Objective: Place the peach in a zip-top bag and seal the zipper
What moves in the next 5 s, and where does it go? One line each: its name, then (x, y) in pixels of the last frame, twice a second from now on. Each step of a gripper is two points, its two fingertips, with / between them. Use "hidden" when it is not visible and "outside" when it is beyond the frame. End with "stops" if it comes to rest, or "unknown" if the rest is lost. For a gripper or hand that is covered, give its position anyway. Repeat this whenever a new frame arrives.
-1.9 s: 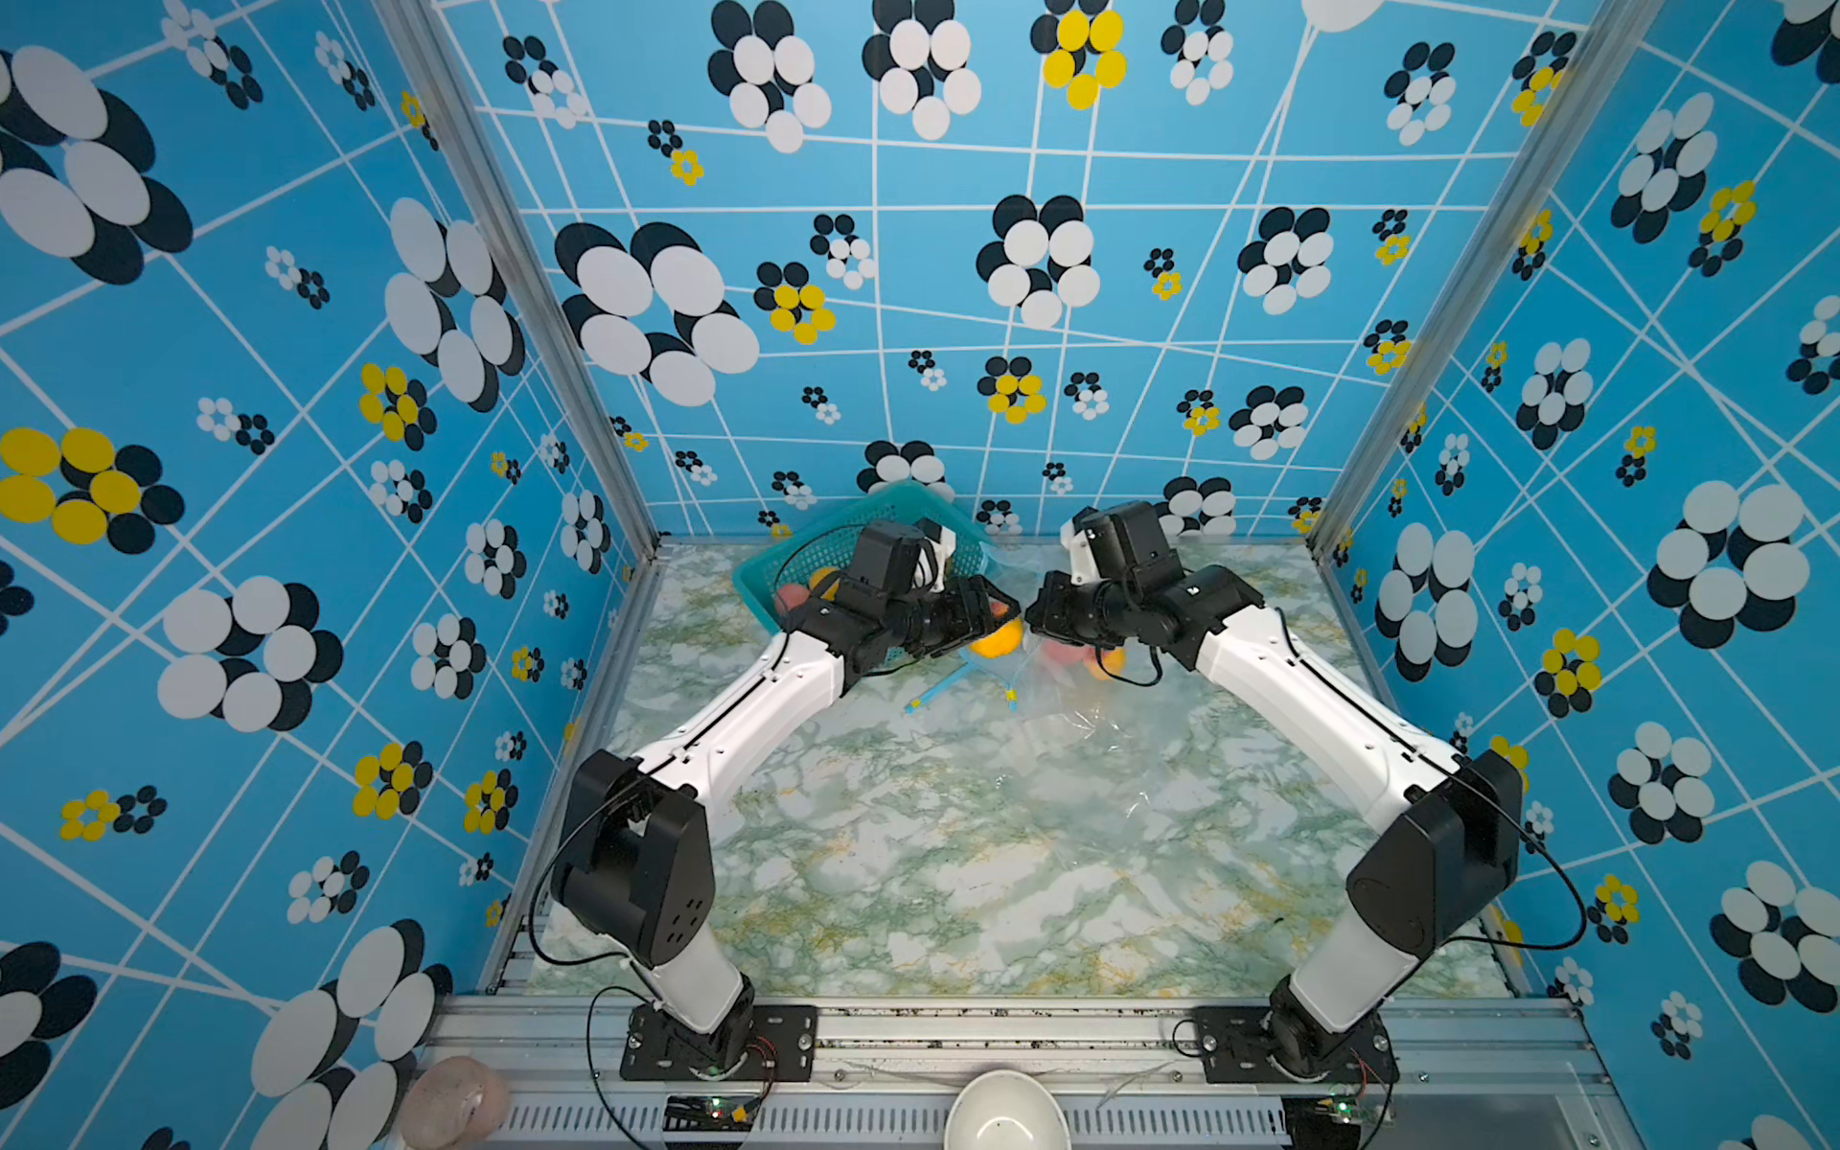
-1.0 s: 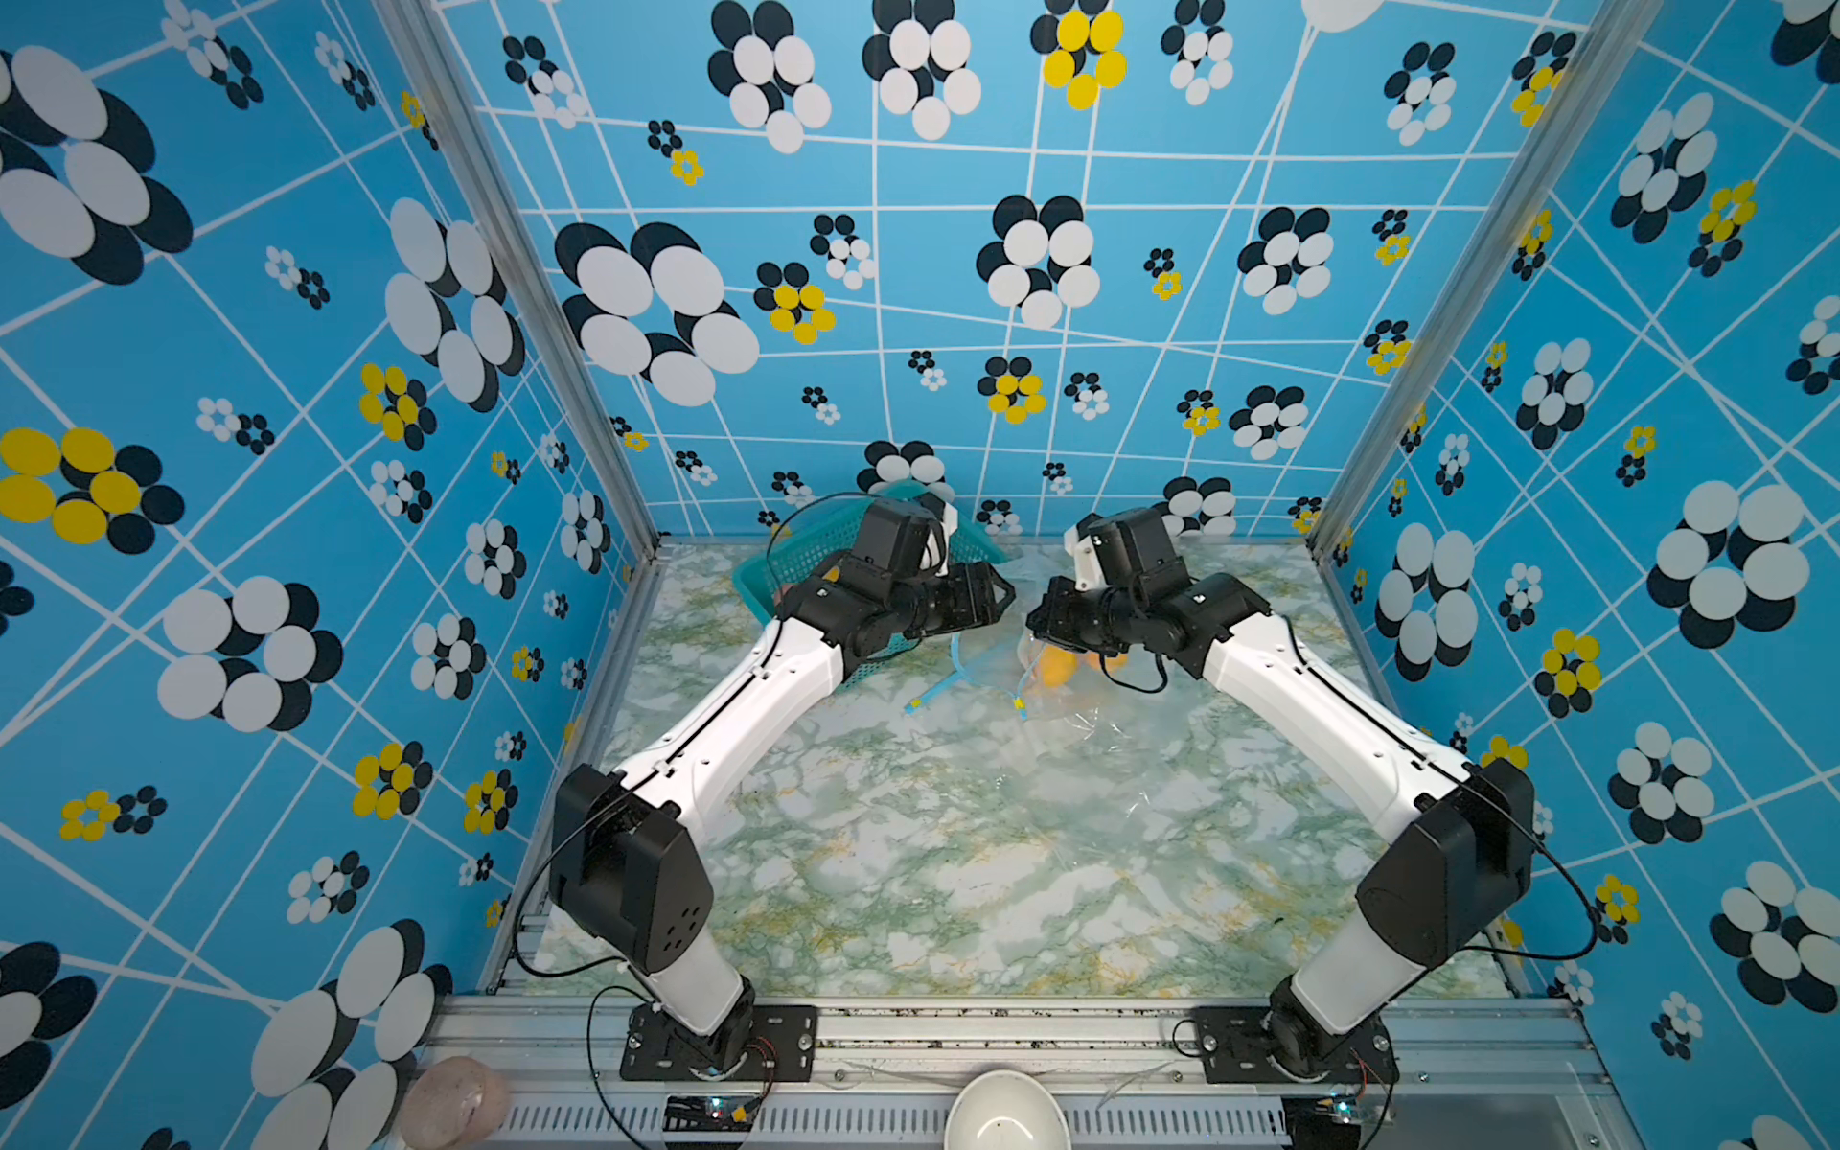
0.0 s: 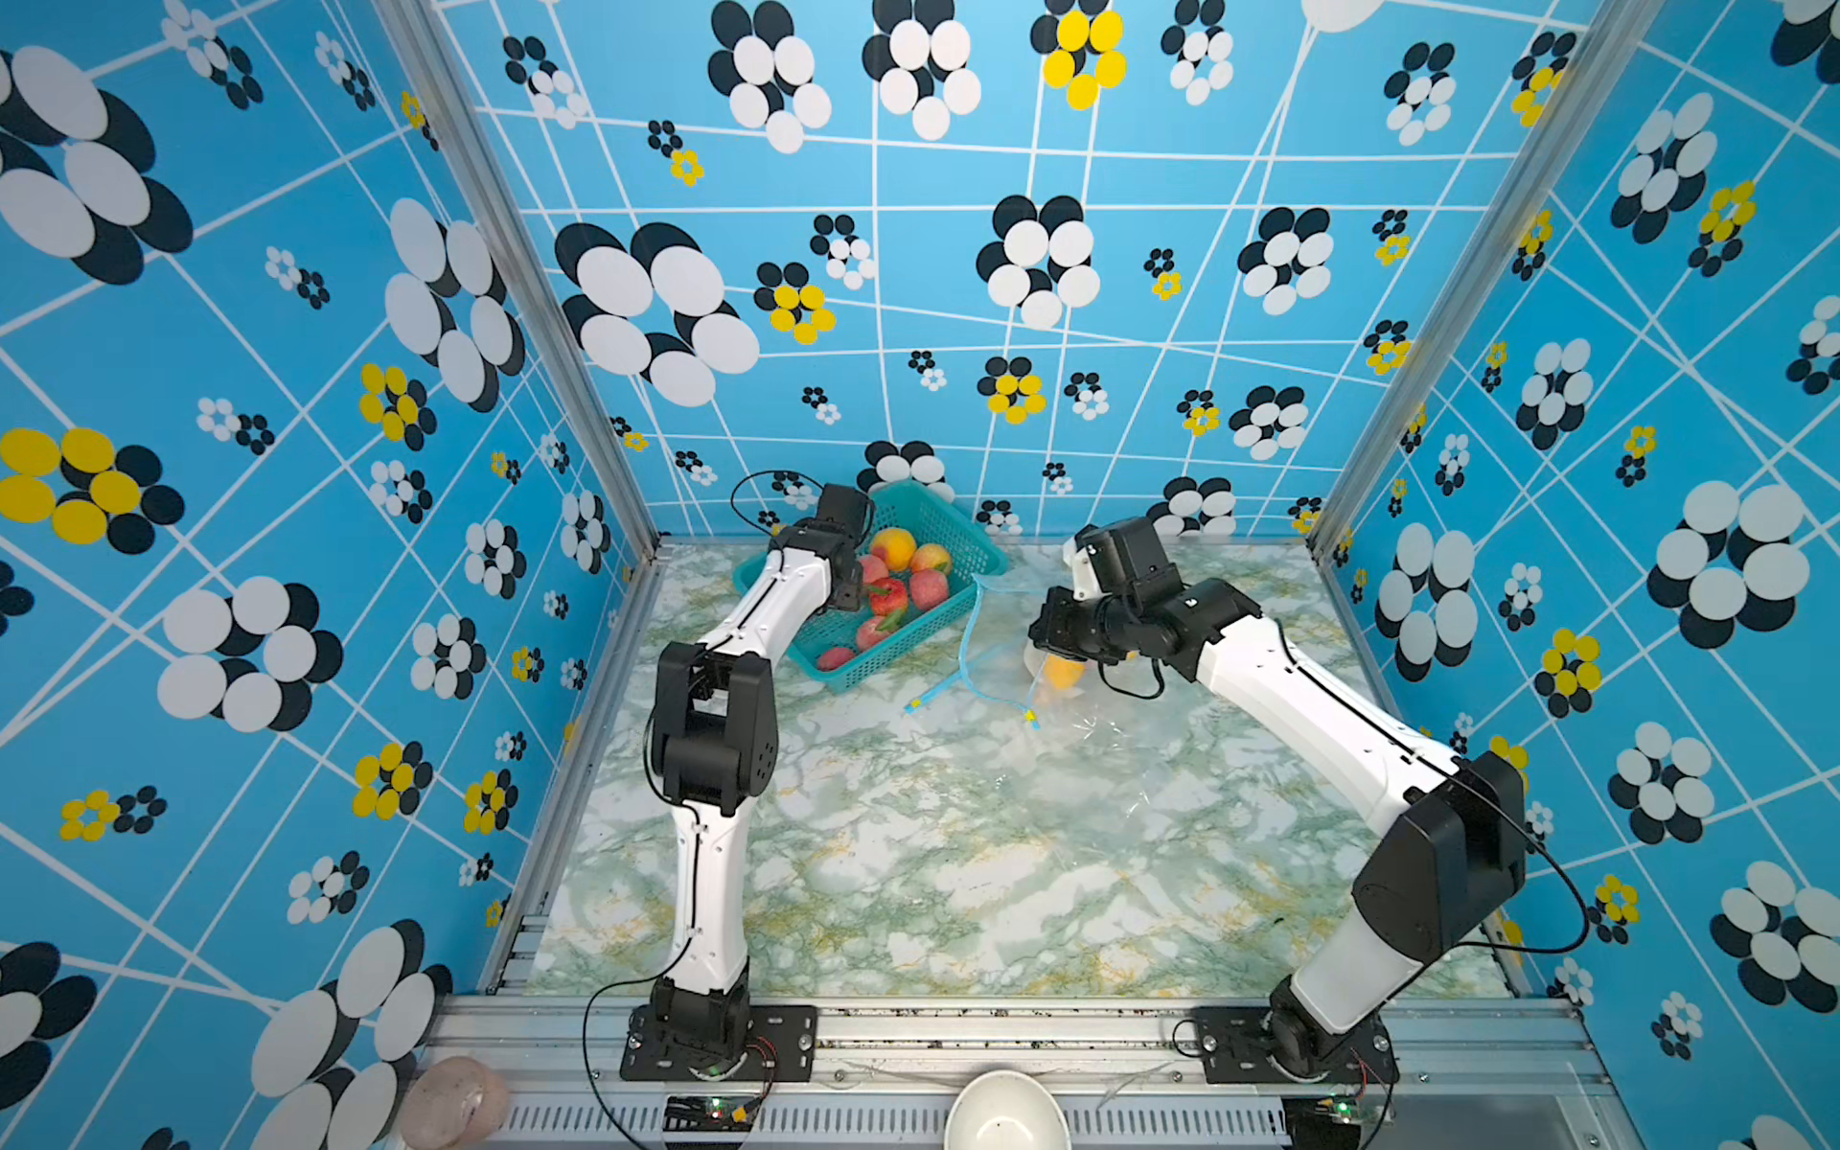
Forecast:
reddish-pink peach: hidden hidden hidden hidden hidden (998, 630) (1018, 654) (1042, 655) (1046, 643) (1037, 633) (1035, 632)
clear zip-top bag with peaches: (1046, 644) (1044, 634) (1041, 632) (1042, 633) (1043, 634) (1044, 635) (1050, 637) (1059, 633) (1049, 618) (1033, 607) (1032, 607)
left gripper: (857, 581)/(842, 604) (845, 590)/(818, 609) (840, 597)/(811, 612) (890, 604)/(863, 623) (954, 611)/(929, 636) (1018, 618)/(995, 650) (1020, 612)/(995, 646) (1010, 634)/(986, 672) (999, 670)/(976, 713) (999, 678)/(976, 728) (1010, 659)/(989, 711)
right gripper: (1032, 630)/(1038, 638) (1023, 610)/(1028, 619) (1016, 604)/(1022, 613) (1018, 605)/(1024, 614) (1022, 607)/(1028, 616) (1026, 609)/(1032, 618) (1026, 609)/(1032, 618) (1033, 599)/(1039, 608) (1035, 582)/(1041, 591) (1030, 570)/(1036, 579) (1027, 567)/(1033, 576)

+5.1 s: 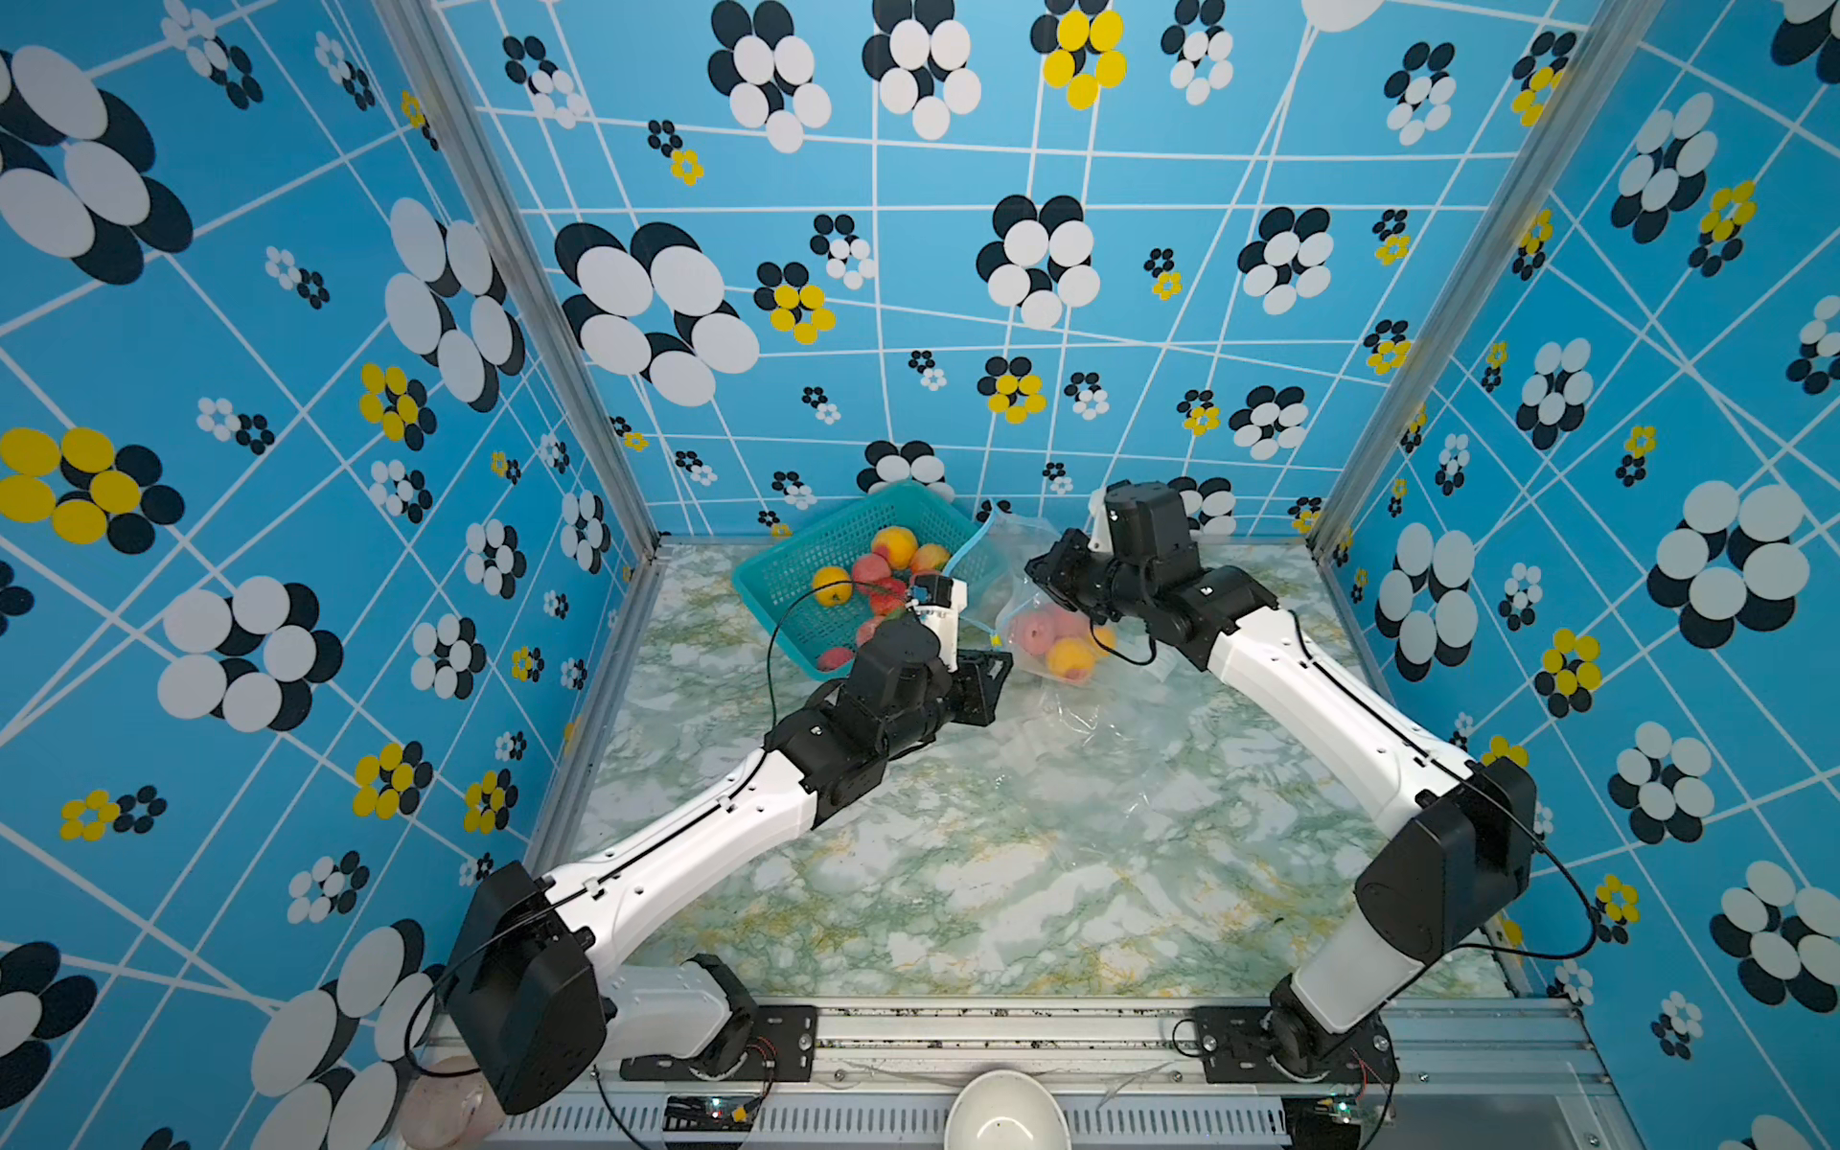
orange peach: (1067, 658) (1067, 658) (1068, 658) (1057, 664) (993, 692) (914, 716) (940, 733) (906, 742) (916, 740) (925, 737) (932, 737)
yellow-red peach: (1095, 635) (1095, 635) (1094, 639) (1080, 652) (1012, 702) (923, 736) (952, 759) (911, 773) (917, 773) stops
pink peach: (1064, 632) (1064, 632) (1064, 634) (1053, 640) (997, 663) (920, 684) (969, 713) (943, 739) (954, 746) (965, 752) (972, 756)
reddish-pink peach: (1035, 632) (1035, 632) (1037, 632) (1029, 633) (982, 640) (917, 661) (960, 681) (937, 704) (962, 711) (986, 718) (1001, 721)
clear zip-top bag with peaches: (1032, 607) (1032, 607) (1032, 605) (1029, 603) (1005, 602) (955, 621) (969, 650) (946, 684) (953, 690) (959, 695) (964, 700)
left gripper: (1012, 655)/(992, 707) (1009, 653)/(995, 693) (1004, 649)/(995, 677) (994, 632)/(988, 649) (965, 573)/(959, 584) (943, 561)/(937, 569) (937, 598)/(931, 607) stops
right gripper: (1026, 566)/(1032, 575) (1024, 566)/(1029, 575) (1022, 568)/(1028, 577) (1022, 561)/(1028, 570) (1032, 527)/(1047, 549) (1058, 532)/(1107, 589) (998, 589)/(1064, 630) (983, 604)/(1029, 630) (984, 606)/(1020, 627) (985, 608)/(1012, 625) (984, 603)/(1001, 621)

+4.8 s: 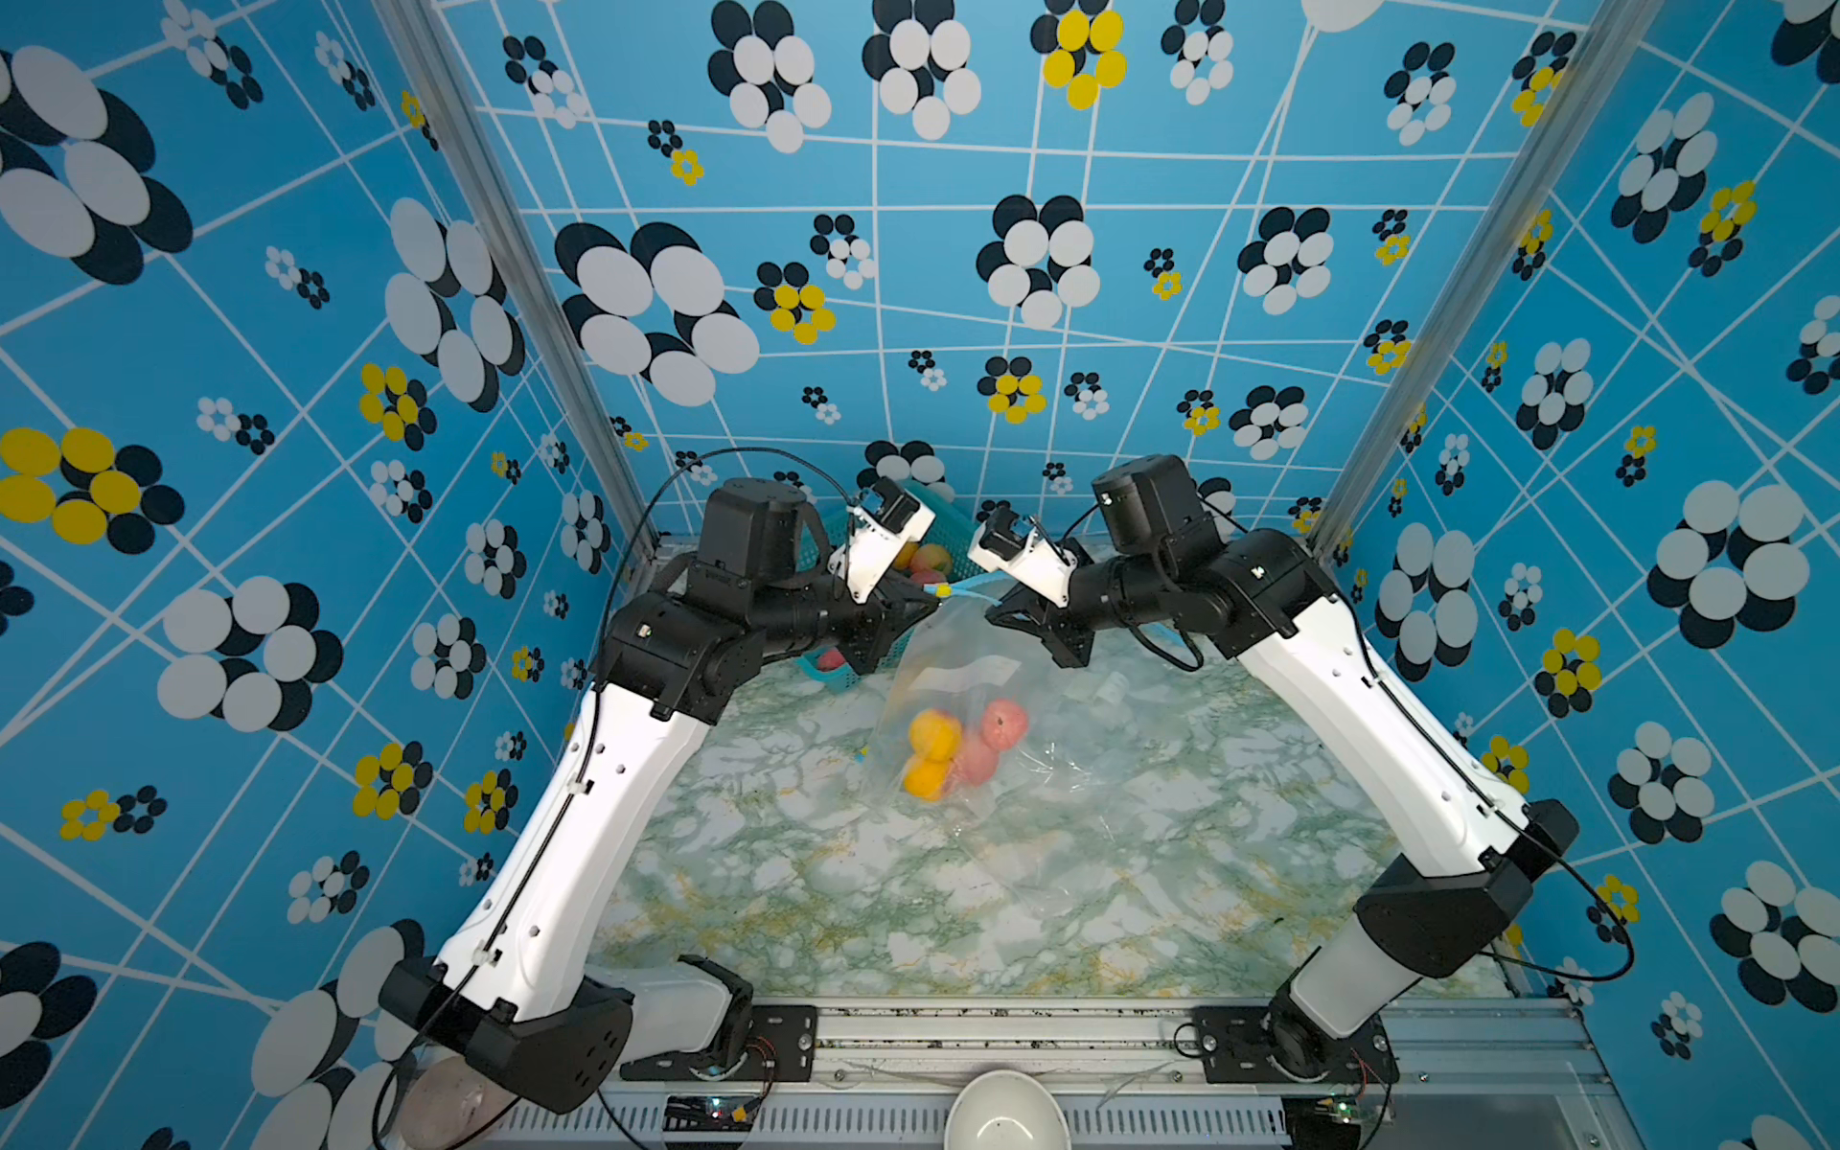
orange peach: (931, 736) (934, 739) (937, 741) (937, 743) (938, 741) (940, 735) (938, 734) (944, 733) (945, 729) (906, 701) (823, 784)
yellow-red peach: (926, 773) (928, 775) (931, 776) (930, 778) (927, 773) (923, 765) (925, 764) (934, 765) (937, 765) (897, 739) (829, 829)
pink peach: (972, 756) (973, 755) (974, 754) (975, 758) (975, 762) (975, 762) (975, 760) (983, 762) (986, 759) (946, 736) (876, 815)
reddish-pink peach: (1000, 722) (1002, 720) (1003, 719) (1005, 724) (1008, 735) (1012, 745) (1010, 741) (1013, 739) (1012, 733) (972, 716) (884, 779)
clear zip-top bag with peaches: (963, 699) (966, 703) (968, 706) (970, 712) (979, 715) (995, 713) (993, 710) (985, 702) (974, 693) (914, 664) (821, 731)
left gripper: (940, 598)/(934, 607) (943, 610)/(937, 618) (945, 622)/(940, 630) (946, 627)/(940, 635) (946, 630)/(940, 638) (946, 630)/(940, 638) (925, 616)/(919, 624) (891, 598)/(885, 607) (870, 587)/(864, 597) (831, 566)/(825, 578) (730, 624)/(724, 634)
right gripper: (986, 609)/(1006, 624) (982, 594)/(992, 616) (978, 578)/(978, 608) (965, 595)/(963, 620) (951, 616)/(952, 632) (947, 622)/(950, 632) (965, 617)/(968, 626) (1040, 621)/(1044, 630) (1081, 624)/(1087, 633) (1015, 650)/(1021, 658) (860, 655)/(868, 664)

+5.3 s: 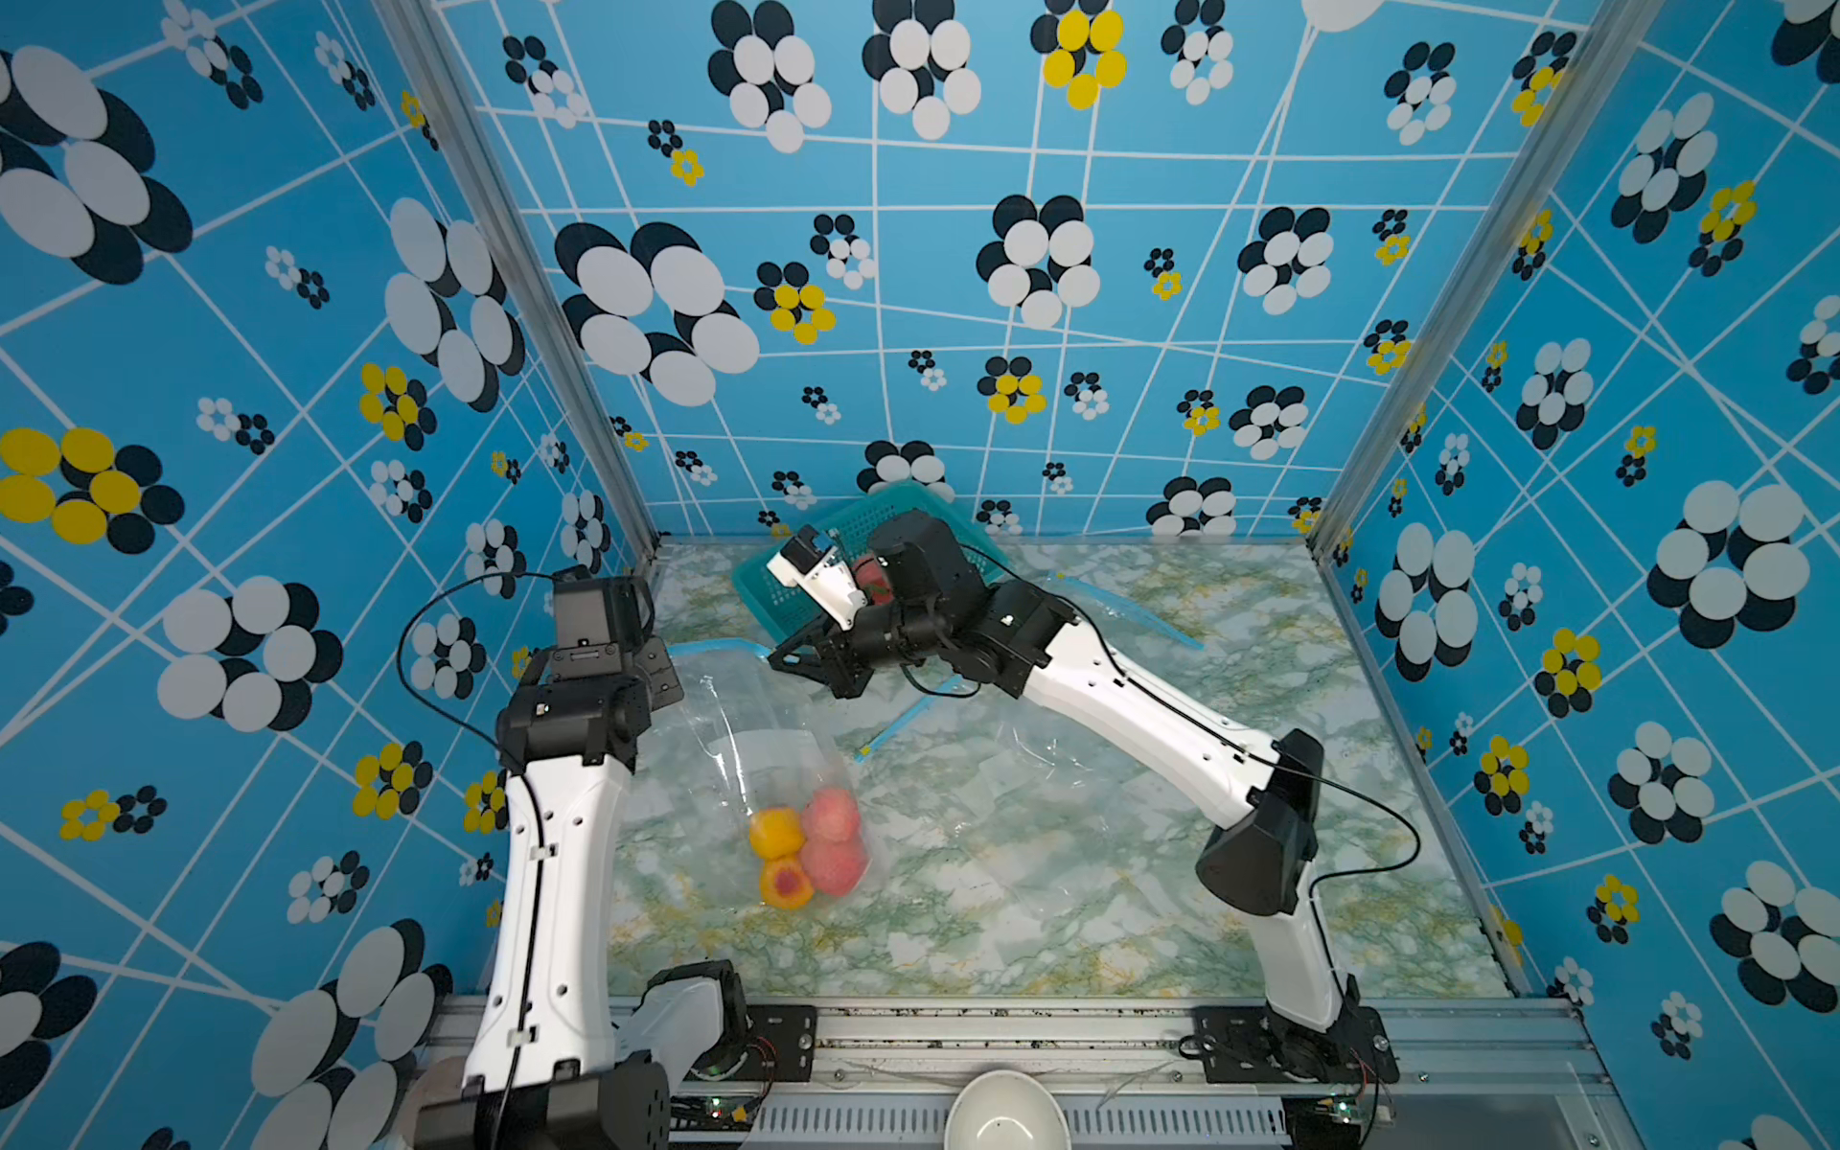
orange peach: (773, 834) (762, 827) (701, 805) hidden hidden hidden hidden hidden (679, 828) hidden hidden
yellow-red peach: (788, 883) (771, 870) (704, 851) (702, 853) (700, 855) (693, 860) hidden hidden (661, 871) hidden hidden
pink peach: (834, 862) (821, 833) (756, 822) (754, 826) (752, 830) (742, 845) (733, 855) (724, 866) hidden hidden hidden
reddish-pink peach: (831, 816) (796, 789) (745, 776) hidden hidden hidden hidden hidden hidden (733, 799) hidden
clear zip-top bag with peaches: (765, 770) (750, 766) (716, 745) (712, 749) (708, 755) (701, 765) stops
empty clear zip-top bag: (1087, 690) (1087, 690) (1087, 690) (1087, 690) (1087, 690) (1087, 690) (1087, 690) (1087, 690) (1087, 690) (1119, 707) (1154, 740)
left gripper: (670, 658)/(664, 667) (681, 646)/(673, 655) (681, 618)/(664, 627) (729, 667)/(711, 681) (781, 719)/(761, 740) (822, 776)/(802, 802) (891, 745)/(873, 770) (959, 713)/(944, 739) (1014, 697)/(1002, 723) (1061, 706)/(1050, 732) (1105, 731)/(1094, 760)
right gripper: (768, 658)/(776, 667) (793, 686)/(807, 697) (765, 716)/(796, 736) (808, 692)/(839, 712) (851, 675)/(880, 696) (888, 661)/(914, 681) (1004, 660)/(1027, 679) (1119, 659)/(1140, 676) (1145, 658)/(1163, 673) (1148, 642)/(1159, 654) (1141, 652)/(1149, 664)

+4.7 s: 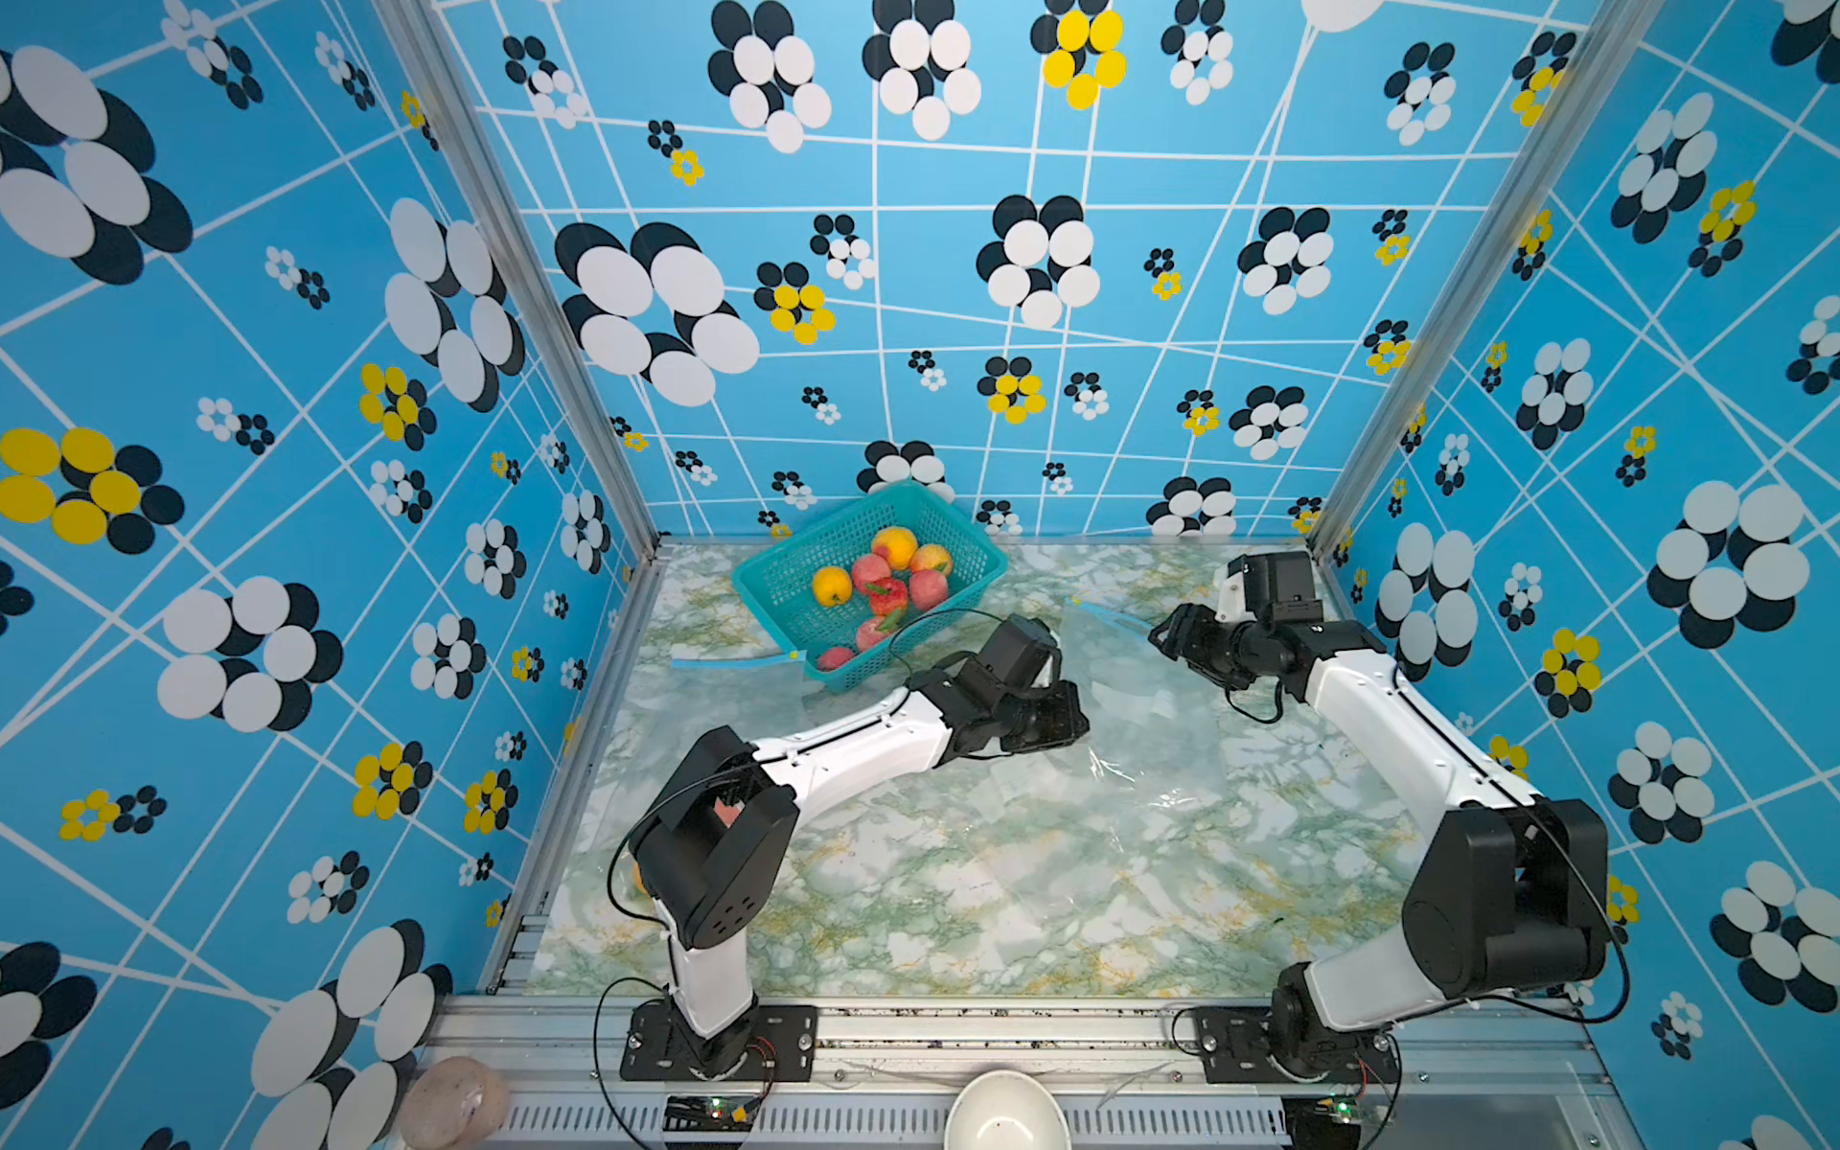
empty clear zip-top bag: (1139, 719) (1164, 755) (1179, 788) (1167, 801) (1156, 802) (1111, 784) (1082, 766) (1074, 759) (1072, 759) (1097, 730) (1159, 701)
left gripper: (1087, 713)/(1075, 739) (1117, 744)/(1106, 775) (1098, 739)/(1088, 776) (1034, 713)/(1026, 753) (1006, 710)/(1000, 750) (961, 675)/(953, 709) (953, 685)/(943, 715) (959, 710)/(945, 734) (961, 723)/(948, 741) (987, 696)/(977, 715) (1060, 665)/(1053, 694)
right gripper: (1150, 632)/(1159, 644) (1136, 665)/(1142, 678) (1118, 697)/(1126, 710) (1103, 710)/(1113, 722) (1095, 713)/(1107, 724) (1032, 734)/(1049, 759) (1015, 768)/(1037, 806) (1019, 781)/(1042, 826) (1018, 777)/(1041, 825) (1032, 759)/(1065, 801) (1086, 687)/(1117, 726)

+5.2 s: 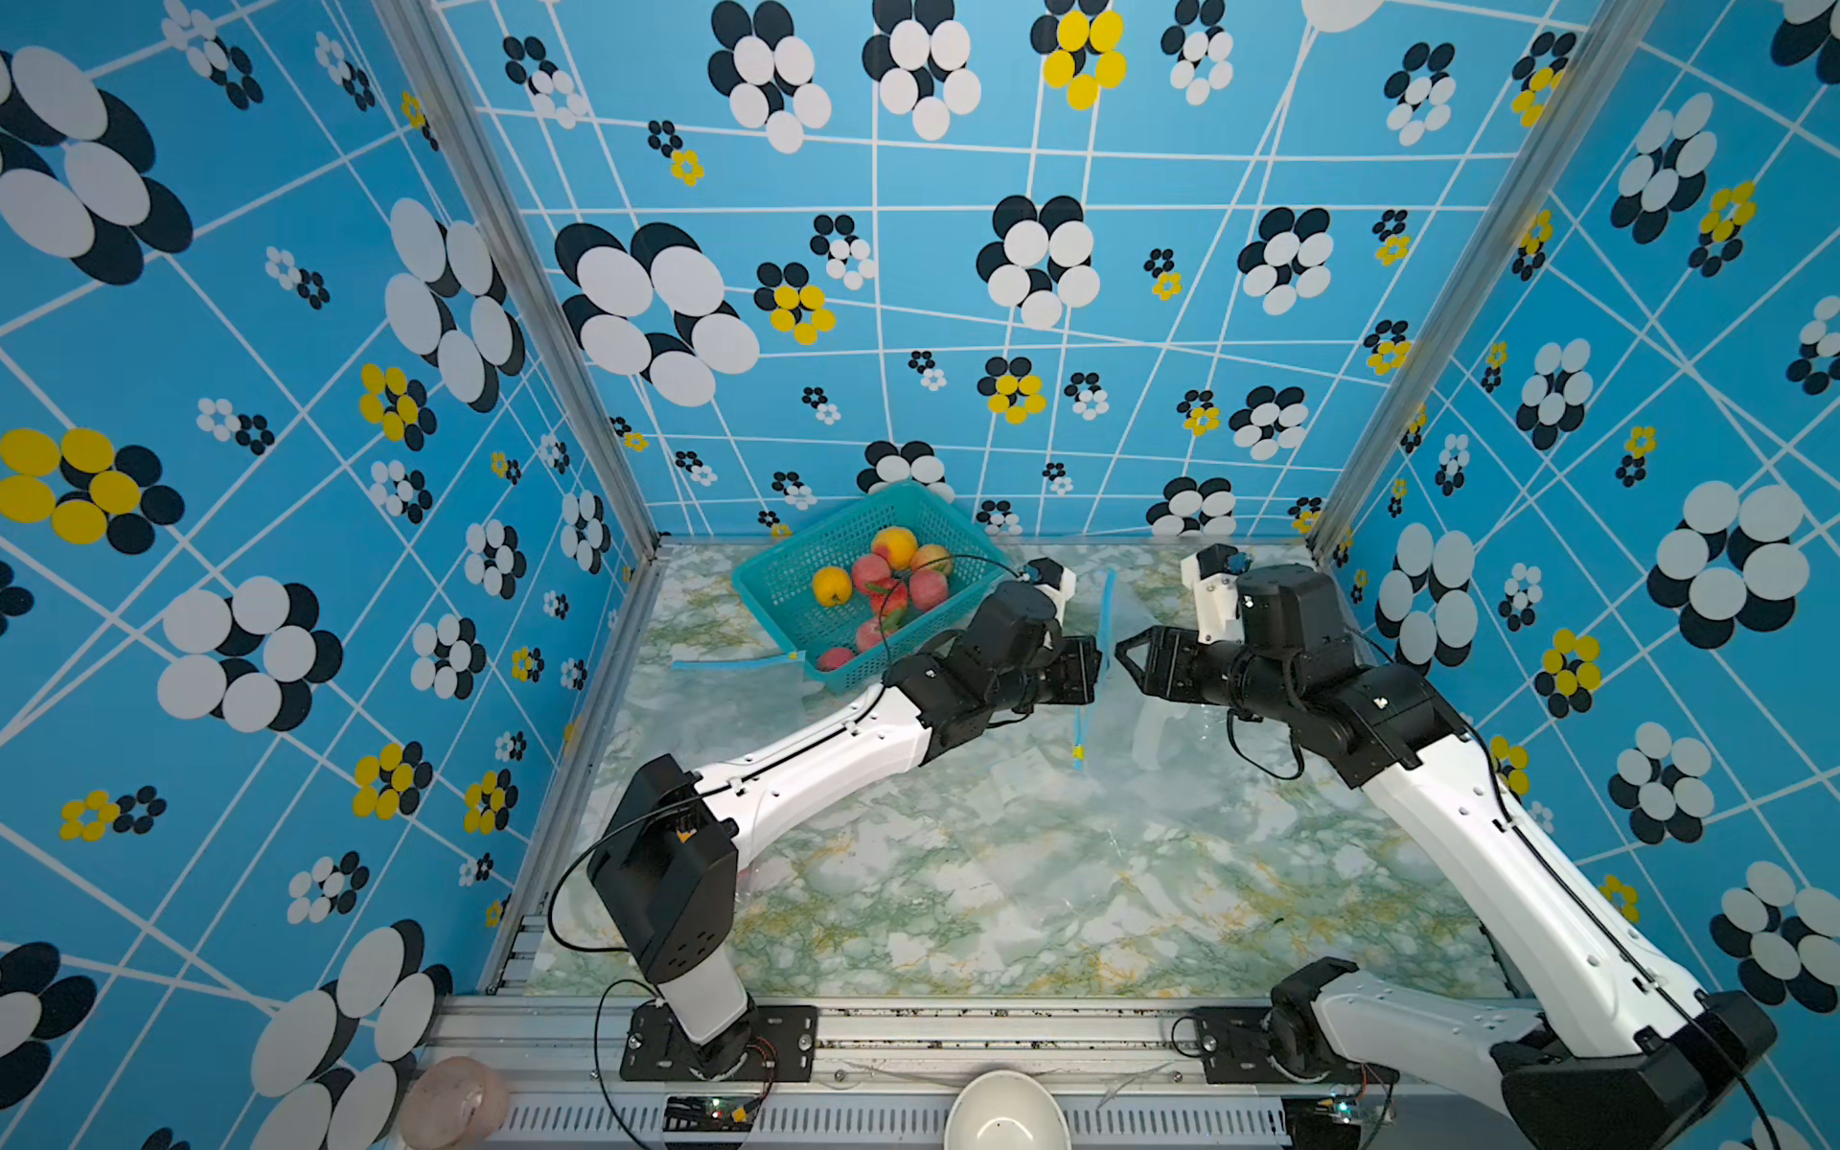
empty clear zip-top bag: (1190, 696) (1218, 708) (1246, 721) (1245, 715) (1242, 708) (1222, 692) (1215, 694) (1219, 732) (1213, 723) (1192, 712) (1186, 707)
left gripper: (1098, 658)/(1093, 693) (1132, 676)/(1123, 714) (1165, 695)/(1154, 735) (1155, 686)/(1144, 731) (1137, 682)/(1125, 728) (1107, 688)/(1097, 721) (1100, 699)/(1091, 728) (1079, 701)/(1067, 731) (981, 588)/(964, 620) (905, 578)/(876, 598) (879, 578)/(846, 600)
right gripper: (1115, 647)/(1141, 687) (1138, 650)/(1158, 686) (1160, 652)/(1175, 684) (1169, 653)/(1178, 680) (1181, 658)/(1187, 678) (1184, 636)/(1187, 649) (1165, 624)/(1170, 636) (1129, 681)/(1132, 692) (1119, 674)/(1124, 686) (1100, 663)/(1106, 675) (1096, 658)/(1101, 670)

